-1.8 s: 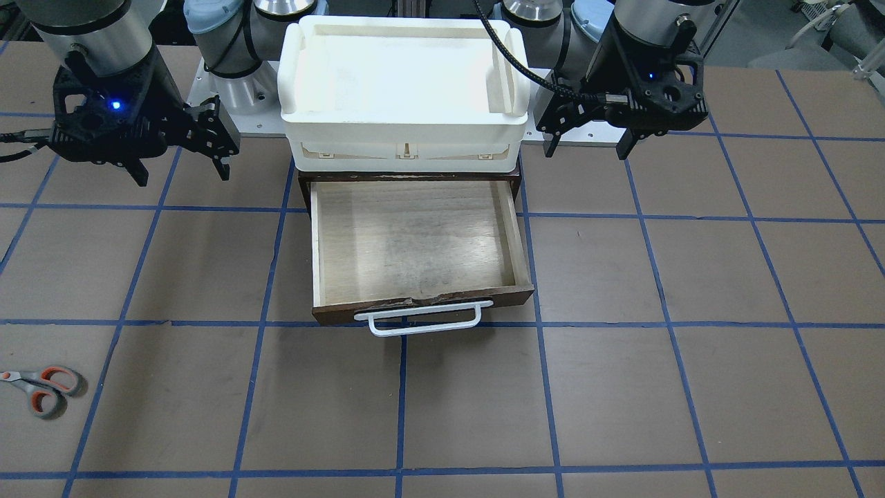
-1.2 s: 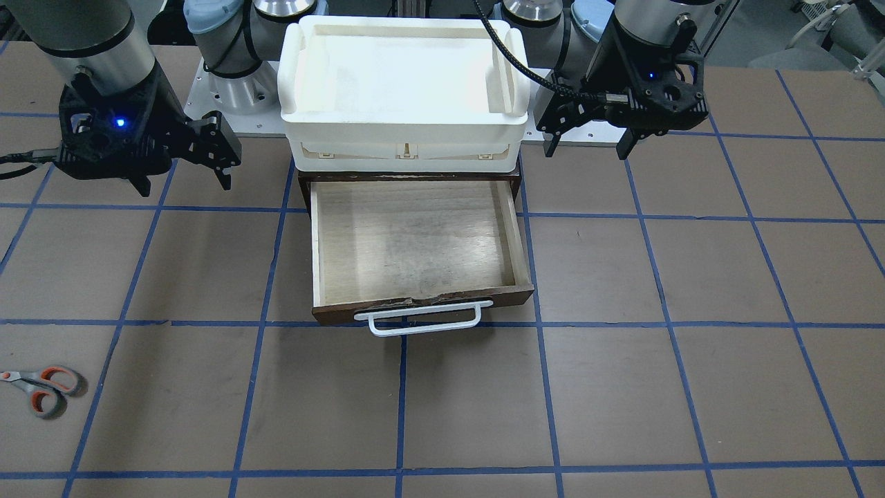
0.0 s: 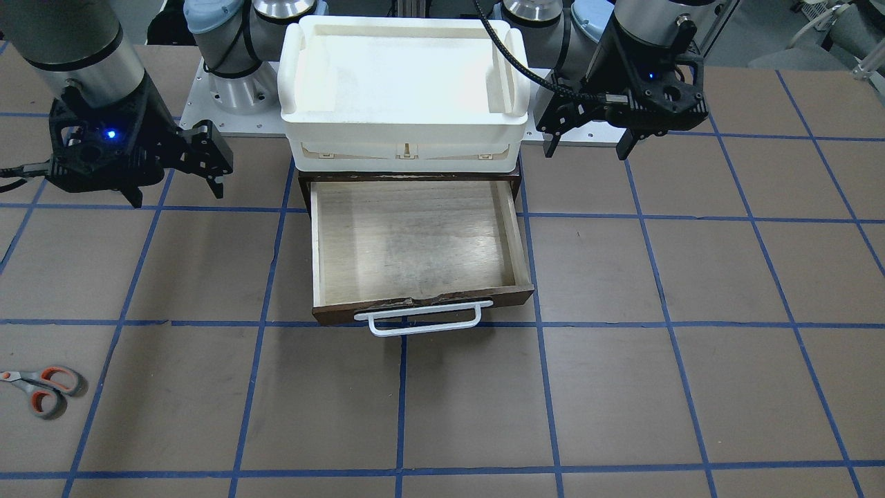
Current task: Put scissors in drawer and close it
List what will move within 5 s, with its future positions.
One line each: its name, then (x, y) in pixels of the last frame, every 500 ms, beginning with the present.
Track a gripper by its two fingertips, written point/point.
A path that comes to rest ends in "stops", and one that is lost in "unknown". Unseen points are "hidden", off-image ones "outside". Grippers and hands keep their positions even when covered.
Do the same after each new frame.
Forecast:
scissors with orange and grey handles: (25, 385) (25, 385) (25, 385) (25, 385) (25, 385) (25, 385) (25, 385) (25, 384) (26, 380) (28, 377) (94, 356)
robot's left gripper: (616, 156)/(550, 154) (616, 156)/(550, 154) (617, 155)/(550, 153) (617, 155)/(550, 153) (616, 155)/(550, 153) (617, 154)/(550, 152) (619, 152)/(552, 150) (629, 144)/(558, 142) (645, 145)/(574, 148) stops
robot's right gripper: (185, 199)/(108, 214) (71, 242)/outside (43, 289)/outside (20, 323)/outside (16, 335)/outside (21, 343)/outside (29, 346)/(8, 396) (31, 348)/(11, 396) (31, 353)/(15, 391) (21, 362)/(14, 380) outside

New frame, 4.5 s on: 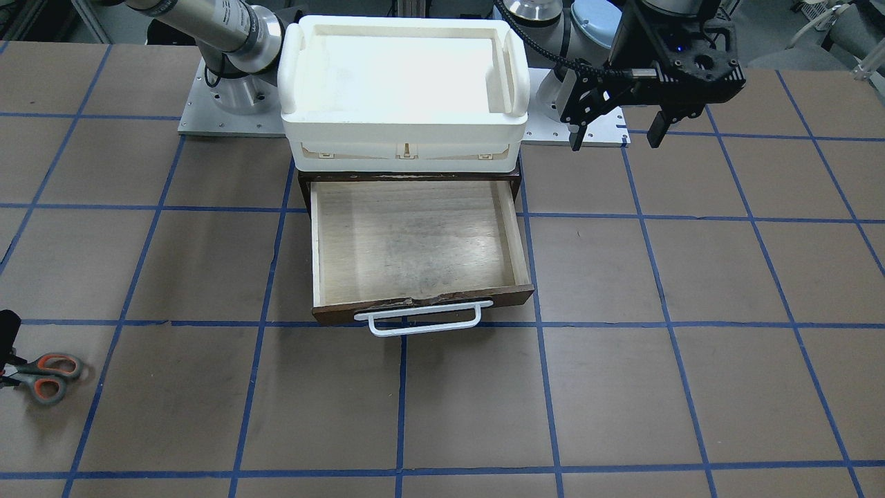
scissors with orange and grey handles: (28, 376) (99, 354) (170, 332) (242, 310) (315, 283) (389, 255) (426, 245) (425, 253) (425, 261) stops
robot's left gripper: (648, 144)/(576, 147) (648, 144)/(577, 148) (648, 144)/(577, 147) (648, 143)/(577, 147) (648, 143)/(577, 147) (648, 143)/(577, 146) (648, 143)/(577, 147) (647, 142)/(576, 145) (646, 139)/(576, 142) (648, 137)/(577, 141) (624, 188)/(558, 199)
robot's right gripper: (19, 362)/(12, 380) outside (69, 331)/(65, 351) (225, 301)/(226, 320) (351, 257)/(356, 274) (408, 236)/(414, 251) (412, 231)/(417, 247) (413, 232)/(415, 248) (417, 223)/(415, 256) (407, 207)/(375, 253) (335, 212)/(269, 241)

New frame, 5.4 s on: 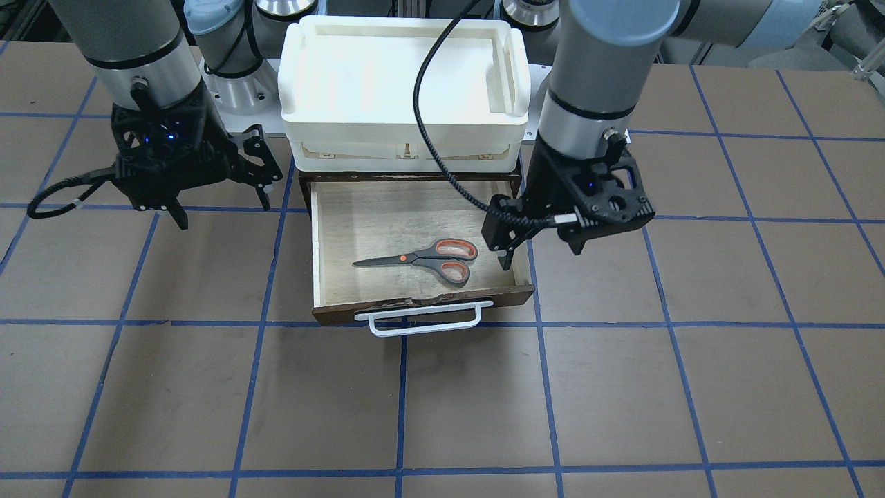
scissors with orange and grey handles: (425, 260) (425, 260) (423, 251) (422, 240) (420, 232) (417, 236) (415, 238) hidden hidden hidden hidden
wooden drawer with white handle: (418, 252) (418, 252) (418, 242) (418, 231) (417, 222) (413, 224) (409, 224) (408, 214) (409, 203) stops
robot's left gripper: (572, 249)/(507, 263) (508, 325)/(448, 341) (465, 349)/(410, 363) (458, 330)/(406, 344) (455, 312)/(402, 325) (455, 310)/(401, 324) (454, 308)/(400, 321) (444, 267)/(390, 278) (443, 225)/(392, 233) (441, 223)/(390, 230) (477, 254)/(416, 259)
robot's right gripper: (264, 204)/(189, 221) (236, 189)/(160, 198) (236, 174)/(161, 178) (235, 165)/(160, 169) (233, 161)/(158, 164) (229, 162)/(153, 165) stops

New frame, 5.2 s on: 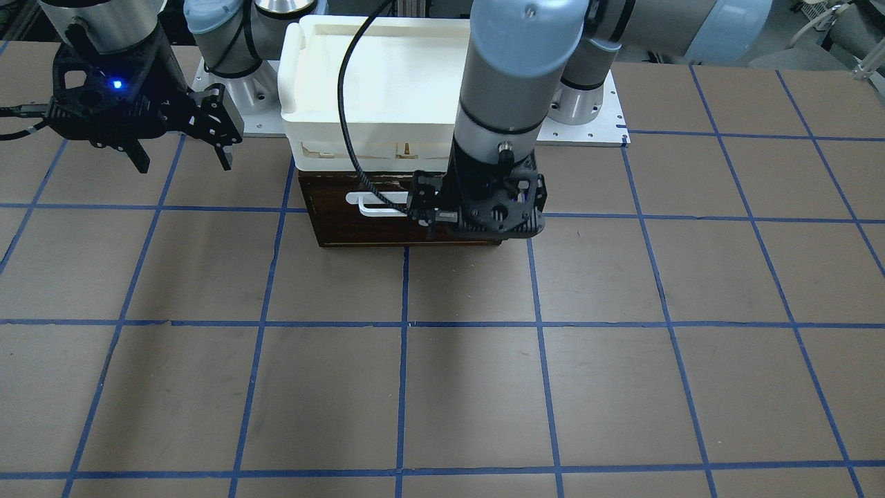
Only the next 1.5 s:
robot's left gripper: (503, 233)/(436, 232) (567, 160)/(499, 155) (592, 137)/(526, 135) (597, 136)/(531, 134)

